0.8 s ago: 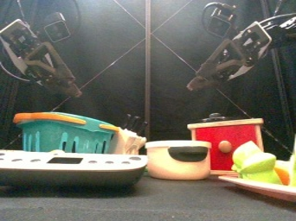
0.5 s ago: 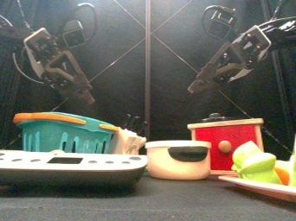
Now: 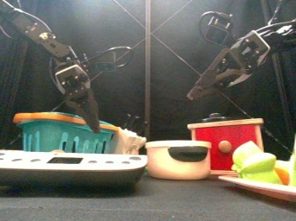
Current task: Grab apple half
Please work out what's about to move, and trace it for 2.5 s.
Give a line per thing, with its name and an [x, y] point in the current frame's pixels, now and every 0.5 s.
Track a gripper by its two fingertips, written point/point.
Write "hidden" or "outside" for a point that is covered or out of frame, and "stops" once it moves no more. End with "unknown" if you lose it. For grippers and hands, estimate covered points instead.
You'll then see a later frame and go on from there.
teal basket with orange handles: [66, 140] [66, 140] [63, 140] [60, 141] stops
left gripper: [96, 133]/[99, 131] [88, 156]/[96, 150] [89, 162]/[95, 156] [89, 168]/[94, 161] [88, 172]/[92, 165] [87, 172]/[90, 166]
right gripper: [191, 99]/[188, 96] [189, 112]/[186, 109] [189, 114]/[186, 112] [189, 117]/[186, 114] [189, 119]/[186, 117] [190, 121]/[187, 119]

